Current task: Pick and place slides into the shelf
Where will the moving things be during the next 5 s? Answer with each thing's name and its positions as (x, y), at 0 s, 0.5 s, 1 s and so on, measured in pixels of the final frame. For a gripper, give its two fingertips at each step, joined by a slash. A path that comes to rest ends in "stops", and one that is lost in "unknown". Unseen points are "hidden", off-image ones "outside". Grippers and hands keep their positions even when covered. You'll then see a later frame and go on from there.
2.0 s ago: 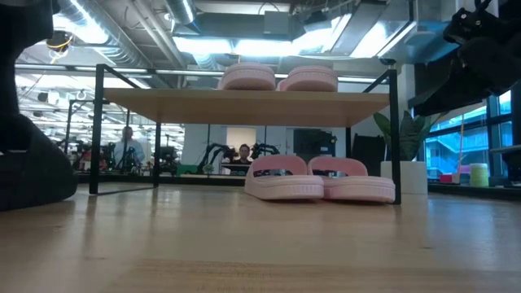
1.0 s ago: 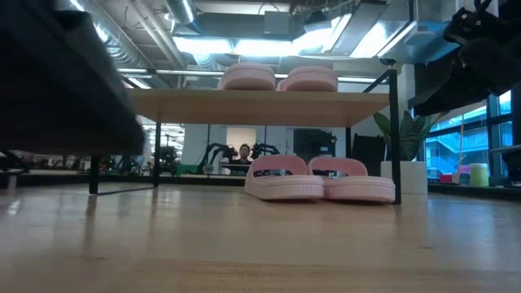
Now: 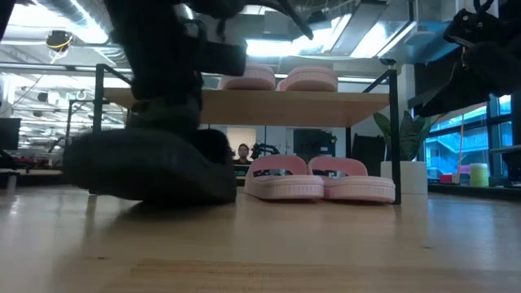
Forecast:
black slide: (159, 166) (175, 166) (192, 167) (198, 169) (198, 173) stops
robot's left gripper: (196, 150)/(196, 151) (214, 149)/(214, 149) (226, 147)/(226, 147) (223, 148)/(225, 153) (221, 145)/(225, 158) (220, 137)/(227, 154) (212, 128)/(217, 148) (208, 11)/outside (185, 2)/outside (171, 141)/(81, 56) (178, 197)/(133, 170)
robot's right gripper: (421, 111)/(423, 110) (421, 111)/(423, 110) (422, 113)/(424, 112) (423, 113)/(425, 112) (425, 116)/(426, 115) (426, 117)/(427, 116) (427, 118)/(428, 117) (428, 119)/(429, 119) (427, 117)/(427, 117) stops

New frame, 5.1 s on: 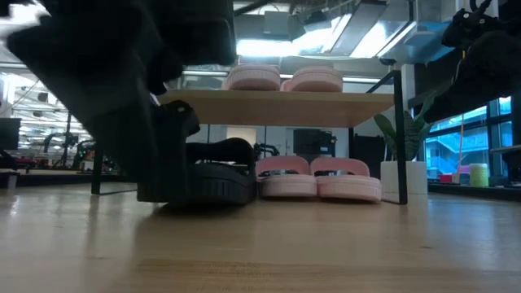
black slide: (201, 173) (209, 173) (218, 174) stops
robot's left gripper: (184, 199)/(149, 180) (207, 198)/(194, 195) (225, 194)/(218, 199) (229, 193)/(226, 200) (218, 200)/(204, 200) (182, 126)/(148, 89) (143, 23)/outside (71, 13)/outside outside outside outside

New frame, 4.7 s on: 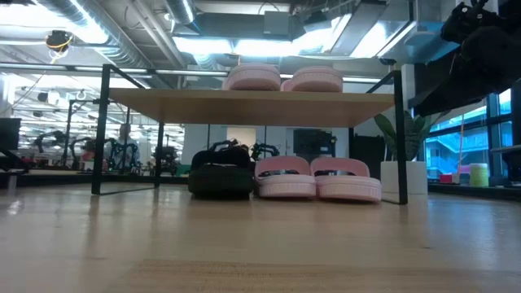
black slide: hidden hidden hidden hidden hidden hidden hidden (46, 123) (83, 107) (97, 125) (111, 144)
robot's left gripper: outside outside outside outside outside outside outside (71, 80)/(71, 80) (141, 91)/(141, 91) (134, 111)/(134, 111) (134, 121)/(134, 121)

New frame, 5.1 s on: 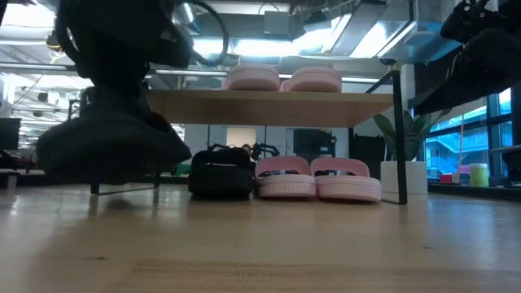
black slide: (114, 147) (124, 157) (133, 167) (132, 171) (129, 173) stops
robot's left gripper: (135, 124)/(135, 124) (140, 134)/(140, 134) (146, 138)/(146, 143) (144, 135)/(145, 148) (139, 132)/(139, 147) (130, 128)/(127, 141) (101, 99)/(74, 88) (71, 162)/(37, 164) (83, 176)/(61, 177) (82, 135)/(50, 118) (79, 151)/(48, 139)

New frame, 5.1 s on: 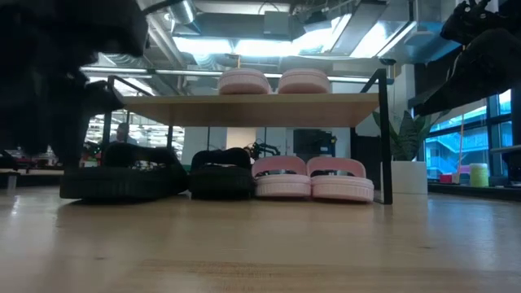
black slide: (128, 174) (132, 174) (146, 173) (150, 173) stops
robot's left gripper: (76, 163)/(45, 154) (80, 193)/(58, 198) (119, 184)/(107, 191) (145, 179)/(137, 186) (127, 161)/(111, 159) (160, 15)/outside (151, 23)/(147, 10) (133, 41)/(128, 29) (126, 20)/(118, 6) (122, 11)/outside (117, 22)/(108, 10)
robot's right gripper: (420, 109)/(420, 109) (420, 109)/(420, 109) (420, 109)/(420, 109) (420, 109)/(420, 110) (420, 109)/(420, 110) (420, 109)/(420, 109) (420, 108)/(419, 108) (413, 98)/(415, 98) (412, 86)/(415, 87) (403, 30)/(399, 38) (392, 38)/(388, 46)

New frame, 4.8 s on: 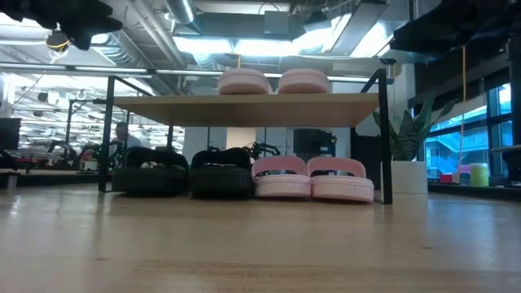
robot's left gripper: (121, 24)/(112, 13) (115, 19)/(107, 9) (118, 42)/(107, 32) (117, 41)/(102, 30) (119, 43)/(103, 32) (126, 58)/(112, 50) stops
robot's right gripper: (394, 31)/(391, 39) (394, 39)/(390, 48) (403, 55)/(396, 65) (408, 53)/(400, 63) (408, 54)/(400, 63) (408, 53)/(400, 64) (408, 56)/(400, 66) (410, 39)/(401, 50) (407, 59)/(400, 67) (415, 57)/(405, 64) (415, 60)/(405, 66)

